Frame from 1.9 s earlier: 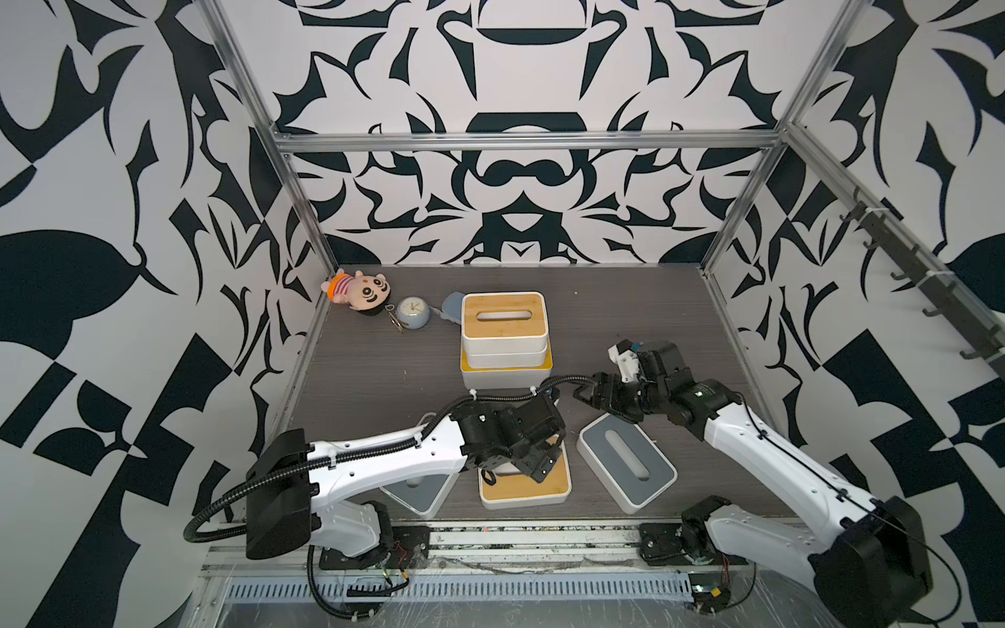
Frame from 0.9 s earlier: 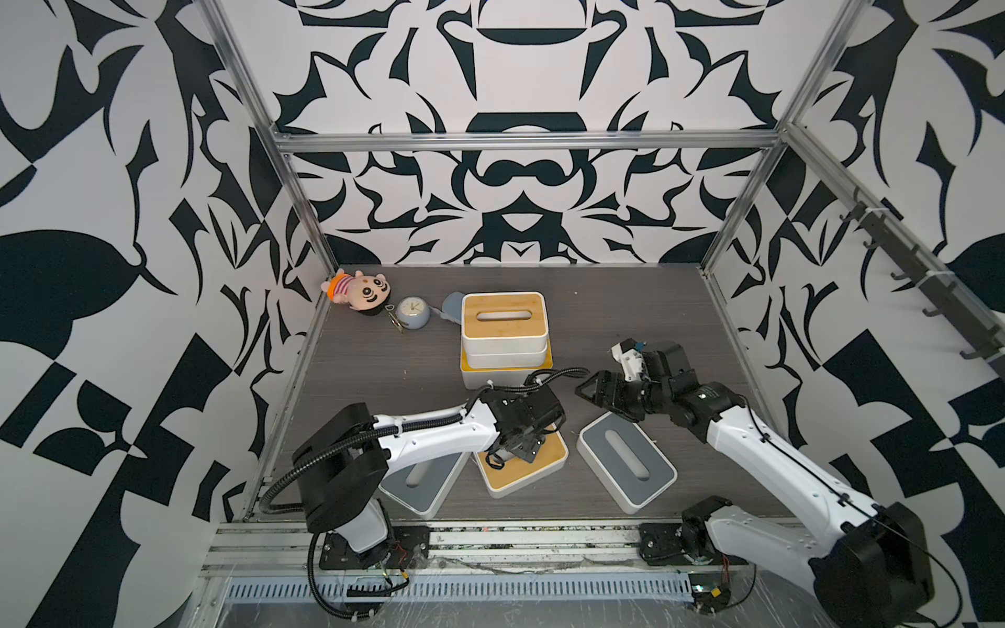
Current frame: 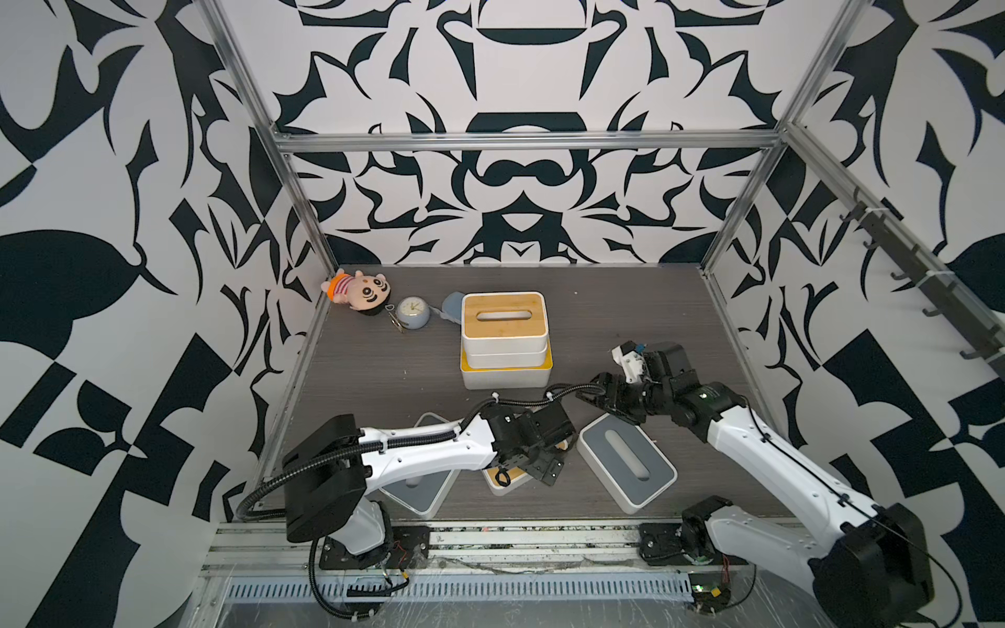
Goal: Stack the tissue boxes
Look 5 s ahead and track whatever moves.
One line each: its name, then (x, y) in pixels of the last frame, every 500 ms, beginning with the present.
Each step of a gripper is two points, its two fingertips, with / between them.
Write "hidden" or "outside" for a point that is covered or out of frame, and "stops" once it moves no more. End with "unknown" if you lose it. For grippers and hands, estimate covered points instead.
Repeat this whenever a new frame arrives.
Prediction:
white tissue box with wooden lid: (521, 462) (521, 461) (523, 458) (523, 457) (532, 444) (544, 436) (548, 430) (555, 423) (558, 420) (568, 409) (563, 375)
robot's left gripper: (515, 439)/(554, 464) (524, 442)/(552, 463) (532, 444)/(549, 459) (531, 446)/(547, 462) (543, 434)/(561, 452) (554, 427)/(571, 445) (559, 423)/(576, 441) (567, 416)/(585, 435) (573, 412)/(591, 432) (569, 404)/(591, 428) (532, 366)/(567, 395)
robot's right gripper: (576, 393)/(597, 406) (578, 399)/(599, 412) (578, 400)/(599, 412) (582, 407)/(605, 420) (588, 419)/(611, 431) (579, 420)/(599, 432) (570, 412)/(589, 424) (568, 407)/(587, 419) (571, 406)/(586, 415) (577, 399)/(592, 408) (585, 371)/(599, 381)

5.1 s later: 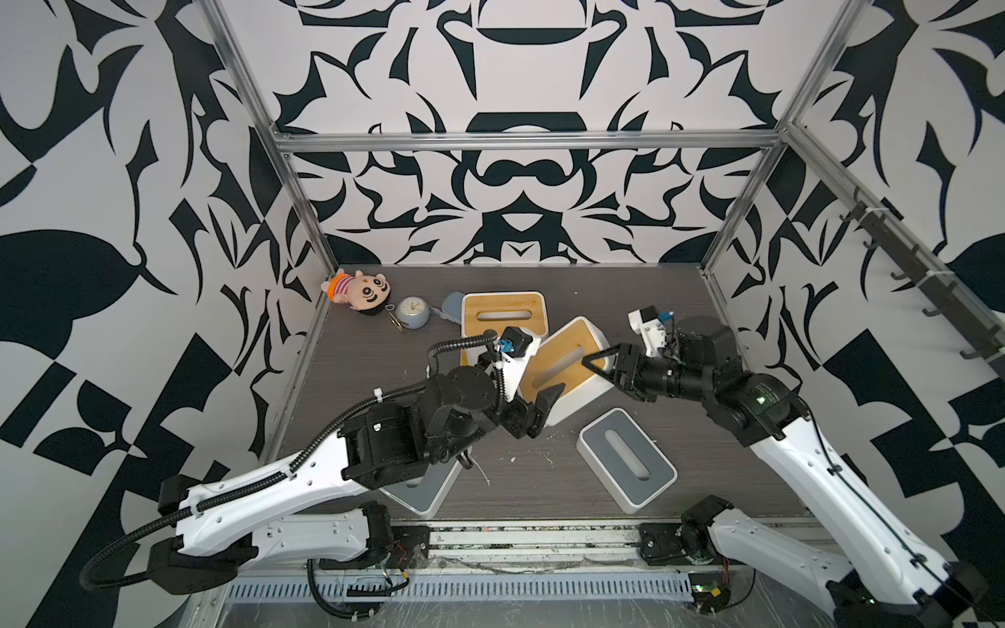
white tissue box with wooden lid: (562, 371) (535, 308) (512, 289) (507, 286) (507, 287) (506, 292) (507, 301) stops
robot's left gripper: (526, 359)/(564, 388) (452, 298)/(501, 305) (420, 291)/(458, 273) (433, 299)/(465, 276) (442, 304)/(472, 281) (453, 293)/(483, 272) (455, 298)/(484, 281) (455, 298)/(485, 282) (460, 296)/(490, 279) (464, 301)/(494, 284) (461, 310)/(491, 293)
robot's right gripper: (585, 363)/(597, 373) (557, 301)/(566, 317) (530, 281)/(538, 297) (527, 278)/(535, 294) (525, 281)/(532, 298) (523, 288)/(532, 306) (522, 303)/(538, 324) (537, 301)/(557, 324) (532, 291)/(555, 310) (525, 285)/(549, 302) (522, 285)/(545, 302)

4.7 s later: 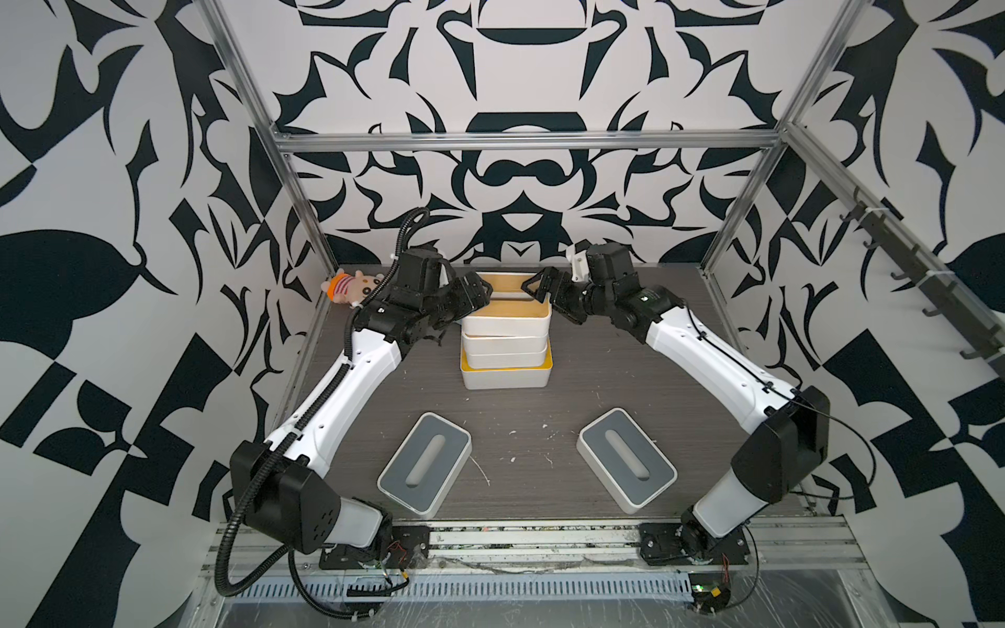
white tissue box with grey lid: (424, 465) (424, 465) (424, 465) (424, 465) (424, 465) (424, 465) (438, 466) (463, 463) (473, 462) stops
robot's left gripper: (463, 305)/(493, 288) (461, 310)/(491, 293) (444, 316)/(478, 299) (424, 358)/(465, 341) (428, 416)/(471, 400) (427, 461)/(471, 444) (439, 460)/(481, 444) (479, 440)/(521, 427) (472, 451)/(515, 445) (476, 450)/(515, 447) (480, 453)/(511, 451)
robot's right gripper: (523, 285)/(547, 302) (522, 285)/(546, 302) (544, 292)/(567, 309) (569, 337)/(590, 350) (566, 387)/(585, 398) (562, 389)/(579, 399) stops

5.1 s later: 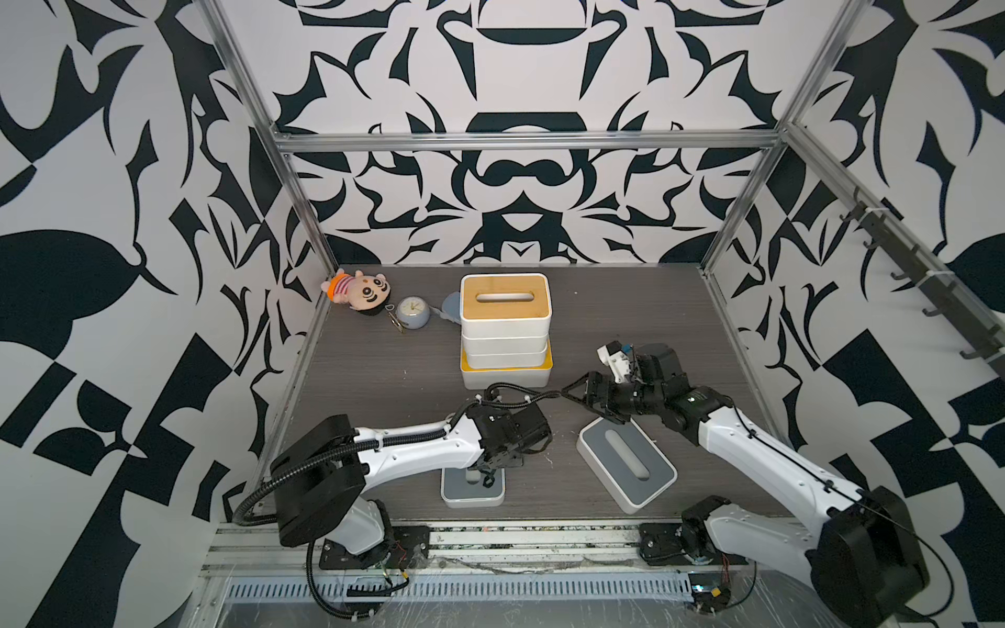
white tissue box with grey lid: (474, 462) (477, 461) (479, 460) (491, 453) (507, 444) (528, 435) (535, 430) (542, 427) (548, 424) (552, 424) (565, 424)
robot's left gripper: (481, 452)/(511, 451) (485, 452)/(510, 452) (488, 453)/(510, 453) (502, 446)/(524, 450) (518, 438)/(541, 444) (535, 430)/(557, 438) (545, 426)/(567, 436) (551, 422)/(573, 432) (551, 421)/(572, 431) (553, 419)/(575, 430) (538, 416)/(574, 433)
robot's right gripper: (562, 393)/(581, 405) (563, 392)/(582, 405) (563, 392)/(582, 405) (567, 399)/(586, 414) (571, 409)/(593, 426) (570, 415)/(592, 432) (558, 406)/(579, 423) (558, 392)/(576, 409) (561, 391)/(573, 403) (565, 392)/(576, 403) (582, 392)/(593, 404)

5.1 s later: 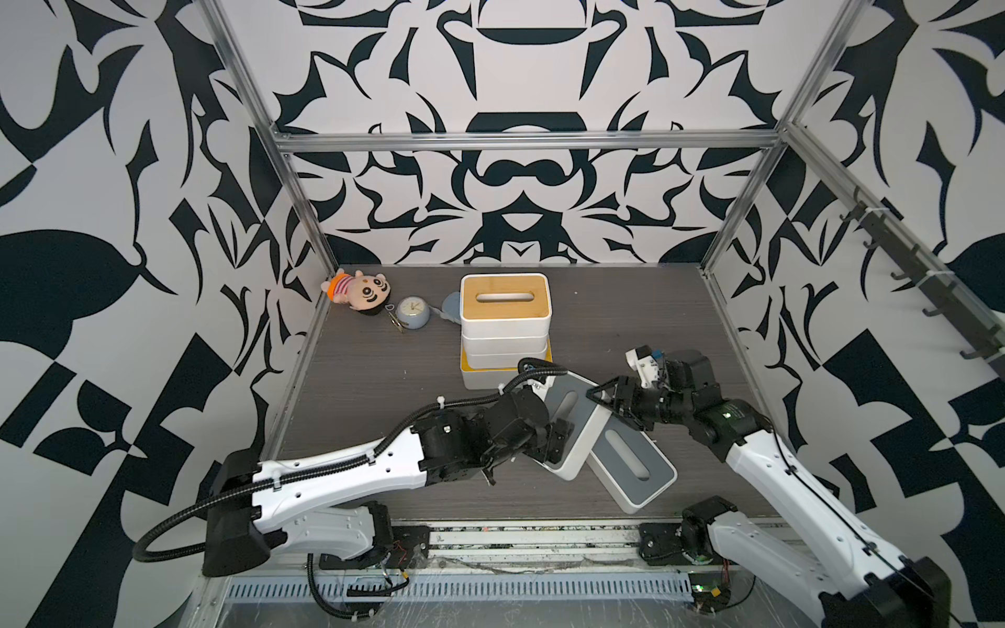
white tissue box with grey lid: (570, 424) (592, 411) (590, 372) (574, 307) (550, 261) (513, 272) (512, 270) (518, 275) (522, 280) (526, 287) (528, 287)
robot's left gripper: (536, 411)/(573, 428) (522, 371)/(567, 389) (499, 316)/(547, 322) (465, 287)/(513, 284) (438, 272)/(481, 259) (432, 271)/(469, 251) (448, 279)/(482, 259) (459, 283)/(493, 264) (466, 284)/(499, 267) stops
robot's right gripper: (588, 395)/(600, 406) (617, 383)/(632, 394) (631, 350)/(644, 360) (621, 283)/(625, 298) (595, 245)/(598, 263) (550, 255)/(557, 272) (549, 257)/(556, 274) (555, 264)/(562, 282) (553, 270)/(562, 289) (551, 282)/(563, 305) (554, 285)/(570, 310)

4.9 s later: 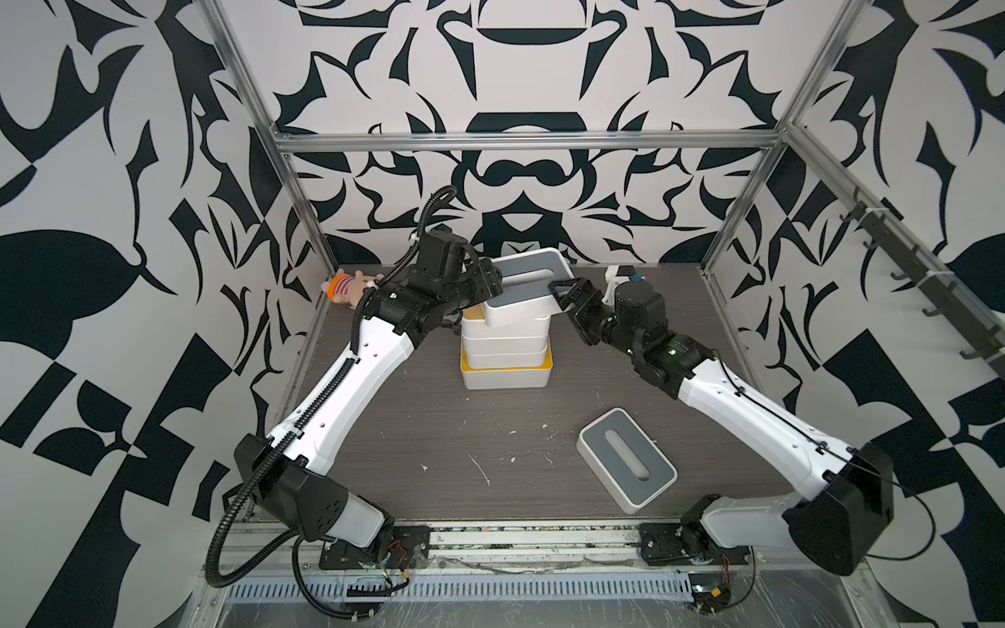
white tissue box with grey lid: (528, 287) (528, 287) (524, 287) (517, 287) (511, 287) stops
robot's left gripper: (470, 287)/(500, 274) (469, 286)/(499, 274) (474, 286)/(504, 273) (471, 283)/(504, 268) (465, 282)/(500, 265) (462, 282)/(497, 263) (460, 281)/(495, 263) (460, 278)/(495, 260) (454, 279)/(494, 259) (436, 310)/(479, 292) (456, 368)/(501, 358)
robot's right gripper: (552, 285)/(567, 309) (576, 281)/(591, 308) (555, 270)/(573, 293) (545, 273)/(563, 295) (539, 276)/(557, 297) (535, 275)/(553, 295) (532, 270)/(551, 291) (531, 268)/(550, 288) (540, 271)/(560, 289) (577, 309)/(605, 322) (608, 384)/(647, 393)

